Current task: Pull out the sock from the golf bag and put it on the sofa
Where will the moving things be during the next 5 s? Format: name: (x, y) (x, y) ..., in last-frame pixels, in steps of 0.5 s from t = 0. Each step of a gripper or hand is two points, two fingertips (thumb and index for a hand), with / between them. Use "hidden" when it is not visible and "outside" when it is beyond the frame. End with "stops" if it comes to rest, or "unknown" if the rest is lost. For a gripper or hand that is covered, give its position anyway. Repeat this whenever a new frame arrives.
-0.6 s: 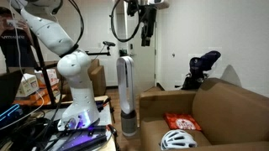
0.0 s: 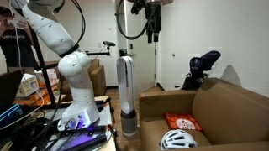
hand on the left: (10, 26)/(10, 20) (10, 26)/(10, 20) (11, 26)/(11, 20) (11, 26)/(11, 20) (12, 26)/(12, 20) (13, 26)/(12, 19) (14, 26)/(13, 19) (16, 25)/(15, 19) (17, 24)/(16, 17) (23, 22)/(22, 16) (34, 21)/(34, 15)
hand on the right: (21, 27)/(20, 21) (21, 27)/(20, 21) (21, 28)/(21, 21) (21, 28)/(21, 21) (22, 27)/(22, 21) (23, 27)/(22, 21) (23, 27)/(23, 21) (24, 26)/(24, 20) (26, 25)/(25, 19) (34, 23)/(34, 17) (46, 22)/(46, 16)
gripper: (156, 42)/(150, 43) (177, 37)/(166, 40) (184, 42)/(172, 44) (186, 47)/(174, 48) (189, 50)/(178, 51) (191, 57)/(180, 57) (192, 57)/(181, 57) (193, 60)/(183, 60) (196, 63)/(187, 63) (196, 63)/(191, 63) (194, 63)/(193, 63)

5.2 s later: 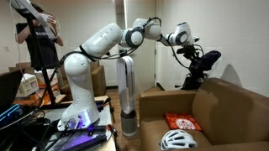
navy golf club sock: (196, 70) (196, 69) (195, 66) (195, 60) (192, 62) (185, 75) (179, 88) (176, 99) (177, 103) (177, 108) (176, 114)
hand on the right: (50, 22)/(49, 16) (54, 22)/(54, 15) (55, 21)/(55, 15) (53, 21)/(53, 15) (52, 21)/(51, 15) (51, 21)/(51, 15) (51, 22)/(50, 15) (50, 22)/(50, 16) (49, 22)/(49, 16) (48, 23)/(47, 17) (47, 23)/(46, 17)
gripper: (194, 62)/(193, 62) (196, 59)/(195, 59) (194, 57)/(193, 57) (194, 52)/(193, 52) (187, 54)/(186, 54) (182, 63)/(181, 63) (179, 77)/(178, 76) (182, 88)/(181, 88) (183, 90)/(182, 90) (181, 101)/(180, 100) (180, 109)/(179, 109)

